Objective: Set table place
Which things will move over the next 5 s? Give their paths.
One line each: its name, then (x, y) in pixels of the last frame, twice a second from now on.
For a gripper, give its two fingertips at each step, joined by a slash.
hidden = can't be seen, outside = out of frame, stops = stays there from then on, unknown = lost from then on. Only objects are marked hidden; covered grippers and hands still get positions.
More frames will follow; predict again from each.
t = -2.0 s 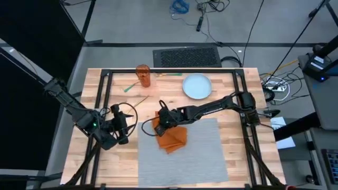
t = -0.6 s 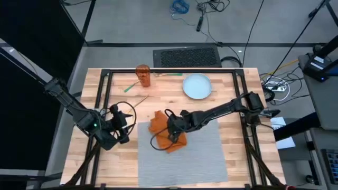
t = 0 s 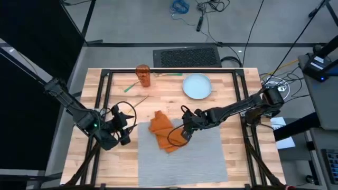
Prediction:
orange cloth napkin: (167, 132) (167, 132) (167, 132) (167, 132) (167, 132) (166, 132) (163, 133) (161, 134) (158, 135) (156, 137) (154, 139)
left gripper: (137, 125)/(135, 116) (138, 123)/(135, 115) (138, 123)/(135, 115) (138, 123)/(135, 115) (138, 123)/(135, 116) (138, 123)/(135, 116) (138, 123)/(135, 116) (139, 124)/(135, 116) (140, 124)/(137, 115) (142, 123)/(139, 115) (145, 123)/(142, 115)
right gripper: (181, 131)/(184, 138) (180, 131)/(184, 138) (180, 133)/(183, 138) (181, 135)/(183, 139) (180, 137)/(181, 140) (177, 140)/(179, 142) (173, 144)/(175, 146) (165, 148)/(167, 150) (158, 152)/(159, 154) (153, 154)/(154, 156) (148, 157)/(150, 159)

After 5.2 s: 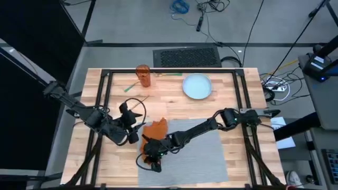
left gripper: (146, 122)/(143, 115) (146, 122)/(143, 114) (146, 122)/(143, 114) (145, 123)/(143, 115) (145, 123)/(143, 116) (145, 123)/(143, 116) (145, 123)/(143, 116) (145, 125)/(143, 117) (144, 130)/(143, 121) (142, 135)/(144, 126) (142, 136)/(145, 127)
right gripper: (146, 158)/(148, 160) (146, 162)/(148, 165) (152, 150)/(154, 157) (172, 138)/(171, 147) (192, 132)/(189, 140) (202, 127)/(198, 135) (207, 123)/(203, 131) (209, 120)/(205, 129) (199, 124)/(196, 133) (190, 129)/(187, 137) (190, 132)/(187, 141)

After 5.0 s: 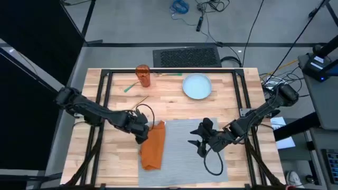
left gripper: (142, 136)/(145, 127) (142, 137)/(145, 129) (138, 134)/(141, 128) (141, 135)/(143, 129) (144, 135)/(146, 131) (146, 135)/(147, 132) (146, 135)/(147, 132) (147, 135)/(148, 132) (148, 132)/(149, 130) (150, 129)/(151, 127) (149, 128)/(150, 125)
right gripper: (190, 132)/(187, 141) (190, 135)/(188, 144) (191, 140)/(190, 149) (190, 139)/(190, 148) (190, 138)/(189, 147) stops

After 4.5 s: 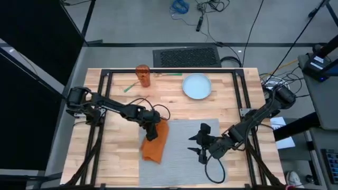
left gripper: (150, 129)/(151, 127) (149, 128)/(150, 125) (148, 126)/(150, 124) (148, 125)/(149, 122) (146, 126)/(147, 120) (144, 126)/(146, 118) (142, 134)/(145, 125) (141, 141)/(144, 132) (141, 146)/(143, 137) (144, 149)/(143, 140) (146, 152)/(142, 144)
right gripper: (189, 139)/(187, 148) (188, 139)/(187, 148) (188, 139)/(187, 148) (187, 139)/(186, 148) (187, 140)/(185, 148) (186, 140)/(184, 148) (178, 136)/(175, 144) (175, 126)/(173, 133) (174, 127)/(174, 135) (175, 131)/(175, 139) (176, 135)/(175, 143)

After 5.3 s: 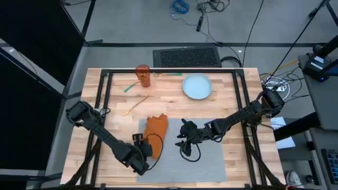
orange cloth napkin: (154, 137) (154, 137) (154, 137) (156, 137) (157, 134) (157, 133) (156, 131) (154, 130) (152, 129) (150, 130) (148, 132)
left gripper: (147, 153)/(142, 146) (148, 152)/(143, 146) (148, 150)/(145, 147) (149, 150)/(147, 147) (149, 146)/(147, 144) (149, 145)/(147, 143) (148, 144)/(146, 142) (146, 142)/(143, 140) (143, 141)/(141, 139) (140, 141)/(138, 139) (140, 145)/(138, 143)
right gripper: (177, 137)/(175, 144) (177, 137)/(175, 145) (177, 138)/(175, 145) (176, 140)/(175, 147) (176, 141)/(175, 148) (176, 142)/(174, 149) (175, 142)/(174, 150) (175, 143)/(174, 151) (176, 144)/(175, 152) (177, 144)/(175, 152) (178, 146)/(177, 153)

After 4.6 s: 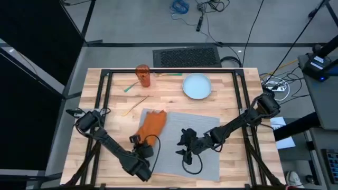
left gripper: (140, 141)/(138, 139) (141, 146)/(138, 144) (140, 146)/(138, 144) (138, 139)/(136, 137) (146, 137)/(143, 135) (148, 138)/(144, 136) (150, 142)/(144, 138) (152, 147)/(144, 142) (157, 142)/(149, 137) (164, 137)/(158, 129) (167, 139)/(166, 129)
right gripper: (177, 144)/(175, 152) (179, 146)/(177, 154) (181, 148)/(180, 155) (183, 149)/(182, 157) (184, 151)/(183, 160) (184, 150)/(183, 158) (183, 149)/(182, 157) (184, 147)/(182, 155) (187, 144)/(184, 152) (202, 147)/(200, 157) (206, 146)/(204, 156)

